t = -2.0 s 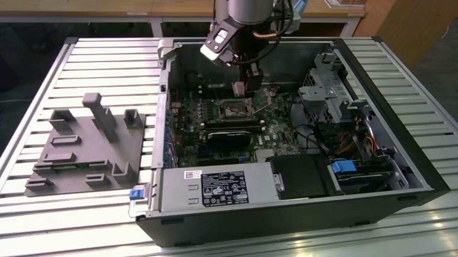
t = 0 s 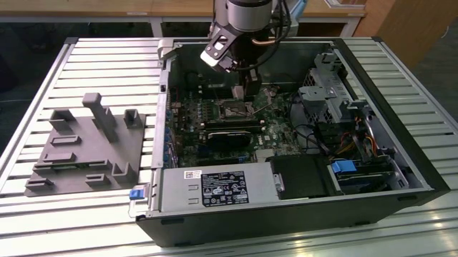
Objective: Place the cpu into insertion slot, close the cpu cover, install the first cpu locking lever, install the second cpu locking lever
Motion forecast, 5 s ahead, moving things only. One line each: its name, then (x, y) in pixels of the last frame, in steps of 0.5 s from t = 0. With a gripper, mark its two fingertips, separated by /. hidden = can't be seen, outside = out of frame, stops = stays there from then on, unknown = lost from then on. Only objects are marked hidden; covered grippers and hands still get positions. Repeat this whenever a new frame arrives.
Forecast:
square silver CPU: (242, 91) (241, 93) (241, 94) (240, 96) (240, 97) (239, 98) (238, 99) (237, 100) (237, 102) stops
gripper: (248, 106)/(244, 92) (247, 107)/(243, 93) (247, 108)/(243, 95) (246, 109)/(242, 96) (245, 110)/(241, 97) (243, 111)/(240, 98) (242, 111)/(239, 98) (241, 112)/(238, 99) (240, 114)/(237, 101) stops

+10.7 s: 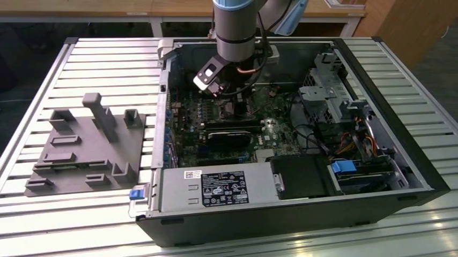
gripper: (238, 121)/(236, 106) (238, 120)/(236, 105) (238, 119)/(236, 105) (238, 119)/(236, 104) (238, 118)/(236, 103) (238, 116)/(235, 101) (236, 116)/(233, 101) (234, 116)/(232, 101) stops

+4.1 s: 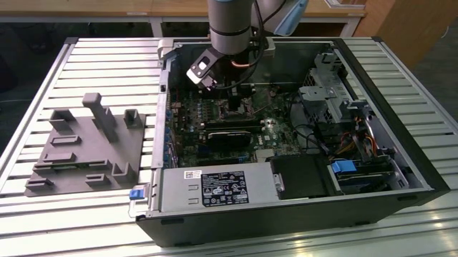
gripper: (233, 114)/(231, 99) (232, 114)/(230, 99) (231, 114)/(229, 99) (230, 113)/(228, 98) (229, 113)/(227, 97) (227, 112)/(225, 96) (224, 112)/(222, 97) (223, 112)/(221, 97) (222, 113)/(221, 97) (224, 112)/(222, 97) (228, 112)/(226, 96)

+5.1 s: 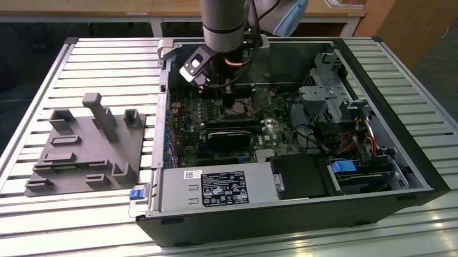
gripper: (228, 112)/(226, 96) (230, 112)/(228, 96) (232, 112)/(229, 97) (232, 109)/(231, 101) (232, 106)/(232, 104) (232, 105)/(232, 105) (234, 105)/(234, 105) (236, 105)/(236, 105) stops

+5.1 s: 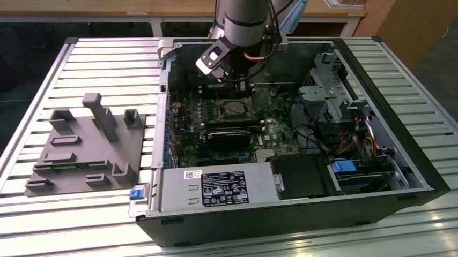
gripper: (237, 101)/(237, 101) (237, 97)/(237, 96) (237, 96)/(237, 96) (237, 97)/(237, 97) (239, 98)/(239, 98) (245, 98)/(245, 98) (245, 97)/(245, 97) (247, 96)/(247, 96) (252, 96)/(252, 96) (256, 96)/(256, 95) (258, 95)/(257, 95)

